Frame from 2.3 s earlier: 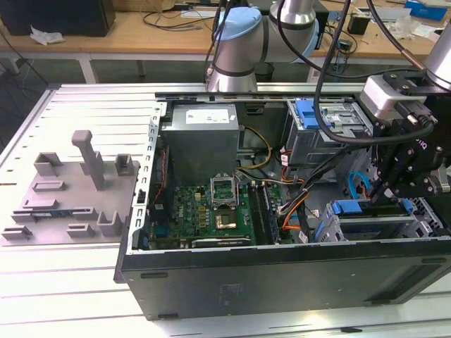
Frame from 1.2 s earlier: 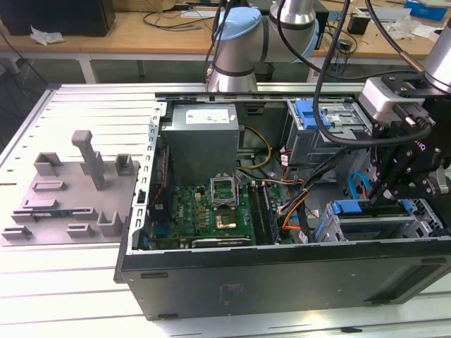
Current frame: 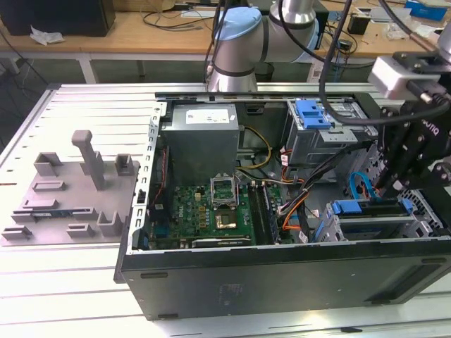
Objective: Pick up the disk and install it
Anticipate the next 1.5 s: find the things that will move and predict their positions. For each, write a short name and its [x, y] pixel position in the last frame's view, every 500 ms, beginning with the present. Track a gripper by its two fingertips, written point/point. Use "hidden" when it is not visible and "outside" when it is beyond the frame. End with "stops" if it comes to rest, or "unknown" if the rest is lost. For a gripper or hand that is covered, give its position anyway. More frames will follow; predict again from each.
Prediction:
gripper: [380, 186]/[386, 194] [388, 177]/[394, 185] [399, 166]/[405, 173] [402, 169]/[402, 169]

